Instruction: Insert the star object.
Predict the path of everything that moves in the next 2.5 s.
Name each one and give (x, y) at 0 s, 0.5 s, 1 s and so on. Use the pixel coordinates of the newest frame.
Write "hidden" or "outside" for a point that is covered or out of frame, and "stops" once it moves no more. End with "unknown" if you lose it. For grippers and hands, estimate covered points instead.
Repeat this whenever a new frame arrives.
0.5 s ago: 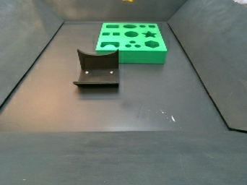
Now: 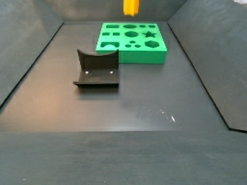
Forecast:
yellow star peg: (131, 7) (136, 11) (141, 15) (150, 17) (154, 18) (151, 18)

